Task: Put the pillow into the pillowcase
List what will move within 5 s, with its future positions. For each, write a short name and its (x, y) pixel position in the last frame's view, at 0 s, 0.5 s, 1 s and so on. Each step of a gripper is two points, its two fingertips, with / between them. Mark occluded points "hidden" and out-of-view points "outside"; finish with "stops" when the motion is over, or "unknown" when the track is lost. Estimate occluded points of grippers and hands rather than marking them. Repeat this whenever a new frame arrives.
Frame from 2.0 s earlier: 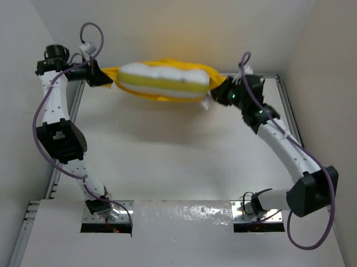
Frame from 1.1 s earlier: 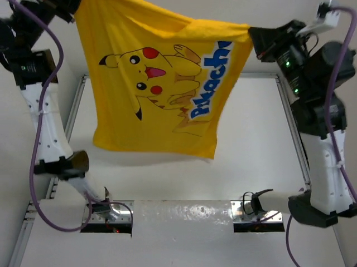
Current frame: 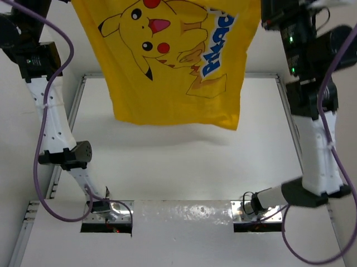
yellow Pikachu pillowcase: (171, 56) (184, 67) (187, 71) (171, 123) (163, 139) (156, 124) (158, 124) (158, 124) (156, 121) (144, 124) (125, 126)
white pillow with green band: hidden (181, 81) hidden (175, 114) (172, 118) (165, 103) (161, 104) (161, 103) (162, 101) (144, 107) (117, 120)
robot's left gripper: outside outside outside (114, 107)/(124, 123) (113, 122)/(122, 135) (143, 109)/(146, 129) (156, 120)/(149, 138) (153, 125)/(146, 143) (156, 122)/(158, 124) (143, 112)/(145, 111) (148, 115)/(150, 114)
robot's right gripper: outside outside outside (217, 127)/(235, 123) (211, 148)/(220, 149) (183, 98)/(196, 101) (204, 127)/(222, 130) (204, 153)/(223, 155) (182, 147)/(192, 149) (201, 97)/(202, 98) (211, 116)/(212, 116)

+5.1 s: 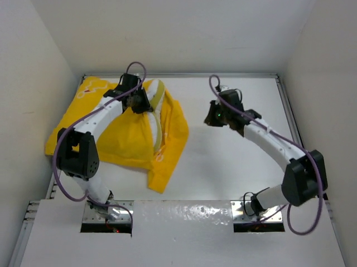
yellow Pikachu pillowcase: (122, 127) (132, 122) (135, 128) (138, 130) (141, 133) (144, 131) (146, 126) (147, 126) (148, 120) (154, 109) (165, 107)
white pillow with green band: (113, 122) (121, 117) (126, 121) (129, 122) (129, 126) (132, 124) (137, 121) (138, 121) (139, 114) (141, 105) hidden
robot's left gripper: (150, 110)/(152, 109) (153, 105)/(155, 105) (158, 110)/(159, 110) (156, 118)/(158, 119) (166, 133)/(167, 135) (176, 117)/(184, 127) (167, 122)/(174, 134) (171, 141)/(171, 142) (169, 136)/(169, 136) (166, 122)/(167, 122) (173, 122)/(180, 130)
robot's right gripper: (205, 121)/(206, 121) (172, 126)/(176, 126) (164, 123)/(176, 123) (194, 128)/(194, 128) (201, 123)/(201, 123) (194, 117)/(194, 117) (193, 114)/(193, 114) (192, 127)/(201, 128) (193, 136)/(194, 136) (176, 124)/(176, 124) (191, 92)/(192, 92)

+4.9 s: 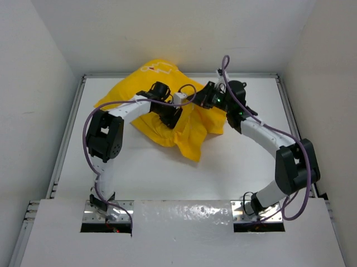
yellow Pikachu pillowcase: (164, 106) (170, 112) (170, 112) (171, 112) (165, 94) (150, 82) (166, 113) (187, 129) stops
robot's left gripper: (174, 124)/(177, 128) (137, 73)/(150, 79) (98, 100)/(113, 105) (99, 102)/(107, 106) (82, 71)/(83, 71) (35, 5)/(37, 6) (90, 71)/(91, 71) (95, 83)/(111, 80) (80, 101)/(99, 102) (93, 140)/(111, 139) (94, 140)/(111, 138)
robot's right gripper: (188, 96)/(189, 96) (227, 93)/(240, 96) (196, 164)/(214, 156) (192, 164)/(203, 160) (225, 105)/(225, 105) (299, 40)/(299, 40) (299, 84)/(300, 84) (268, 90)/(285, 98) (260, 108)/(279, 119) (255, 149)/(270, 163) (256, 147)/(272, 161)

